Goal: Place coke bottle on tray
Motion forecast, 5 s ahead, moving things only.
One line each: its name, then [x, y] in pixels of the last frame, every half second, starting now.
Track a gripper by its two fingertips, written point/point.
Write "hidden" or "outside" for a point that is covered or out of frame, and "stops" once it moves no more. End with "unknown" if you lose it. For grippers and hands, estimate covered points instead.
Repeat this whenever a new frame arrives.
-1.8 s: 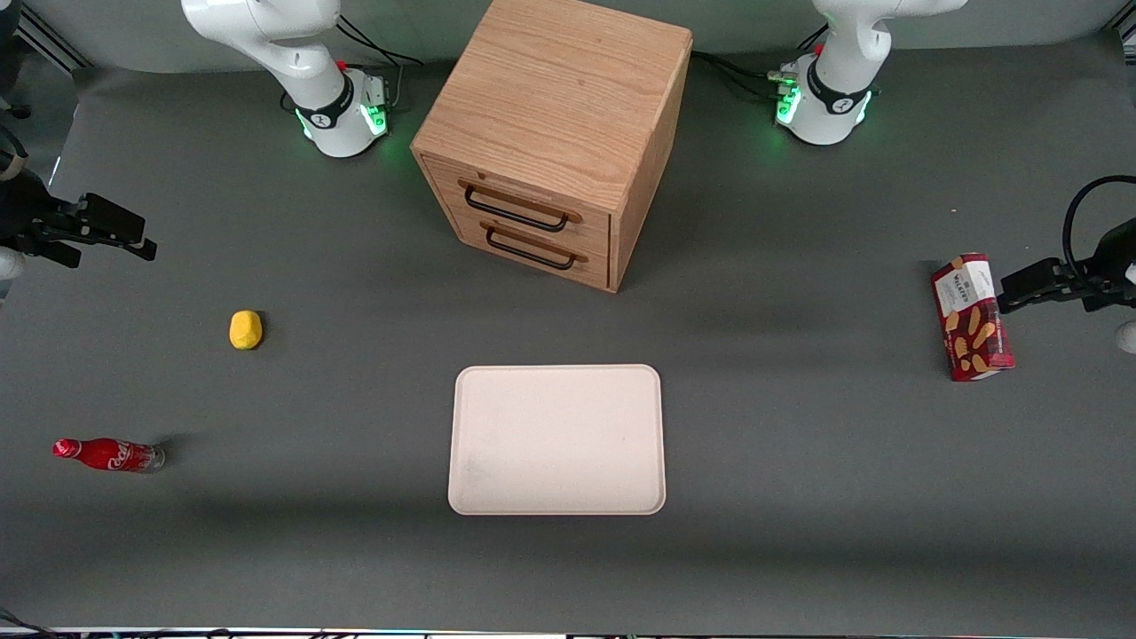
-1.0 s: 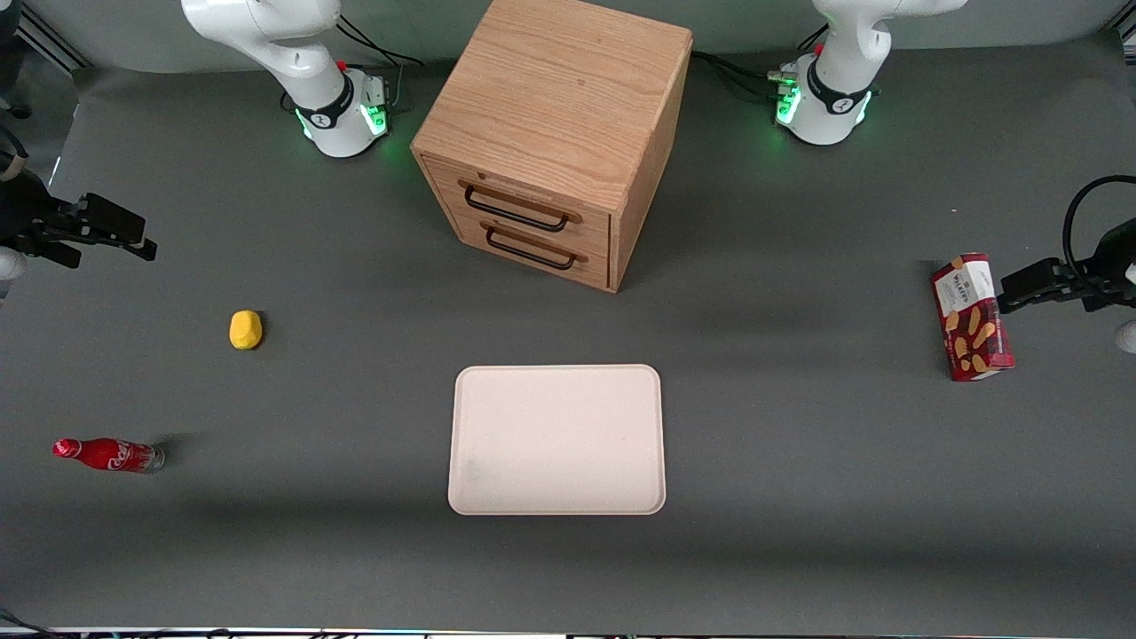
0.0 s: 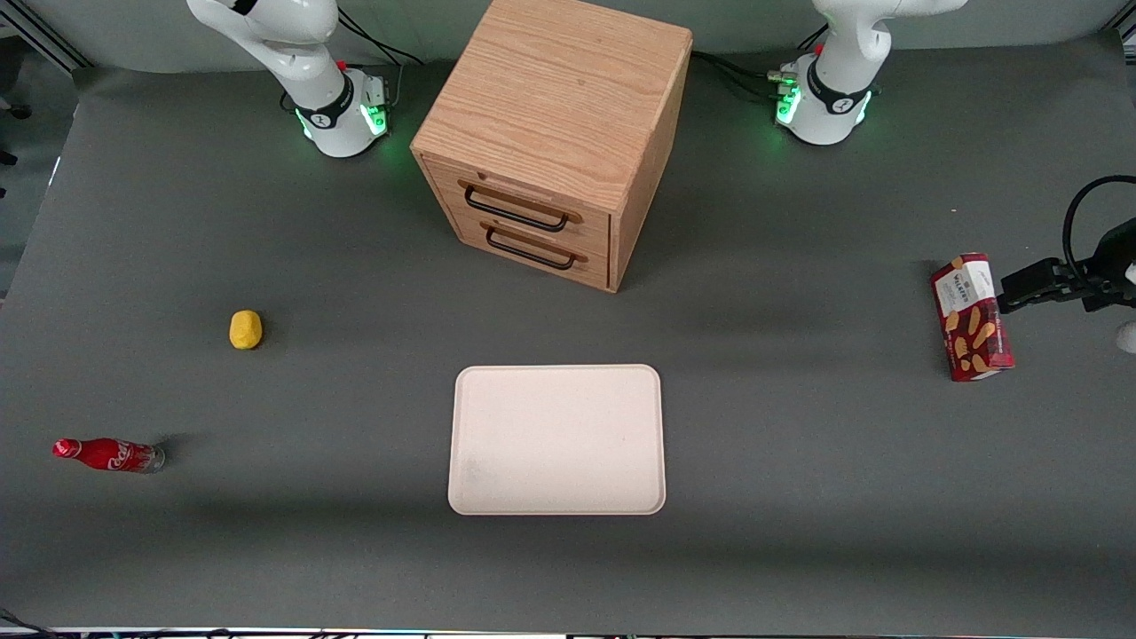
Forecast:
red coke bottle: [112, 454] [112, 454] [112, 454] [112, 454] [112, 454] [112, 454] [112, 454] [110, 454] [96, 453] [56, 424] [11, 370]
gripper: outside outside outside outside/[28, 418] outside/[58, 438] [25, 456]/[80, 438] [34, 459]/[89, 441] [50, 456]/[84, 445] [59, 455]/[78, 448] outside/[14, 419] outside

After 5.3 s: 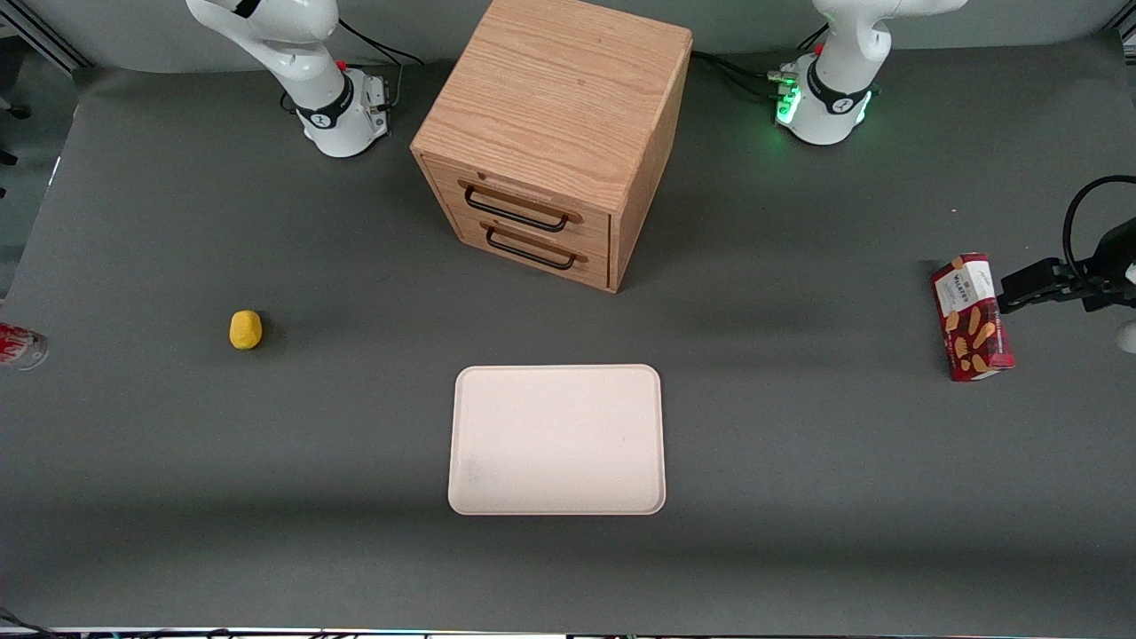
red coke bottle: [4, 343] [137, 338] [315, 333] [420, 360] [464, 418] [472, 432] [481, 447] stops
gripper: outside [76, 331]/[103, 324] [280, 303]/[305, 303] [382, 329]/[405, 330] [431, 400]/[452, 402] [449, 430]/[468, 432] [448, 436]/[473, 439] [426, 432]/[482, 440] [359, 324]/[424, 338] [291, 262]/[361, 276] [140, 243]/[211, 244]

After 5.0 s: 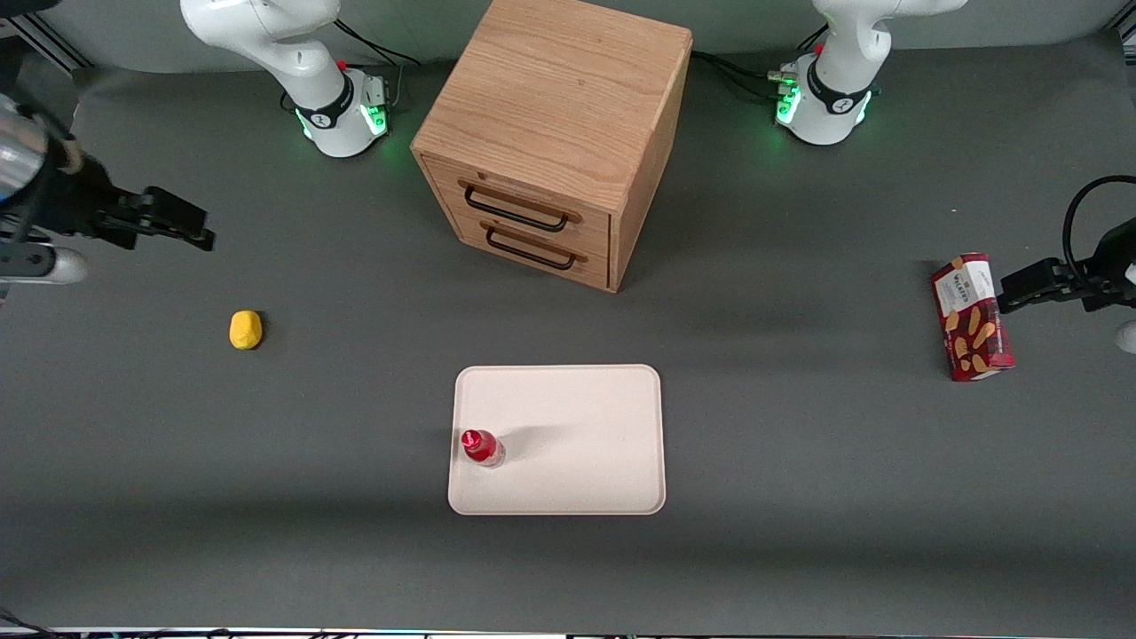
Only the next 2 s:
gripper: [142, 243]/[213, 245] [67, 257]/[135, 251] [79, 287]/[146, 277] [72, 295]/[140, 289] [63, 300]/[132, 295]

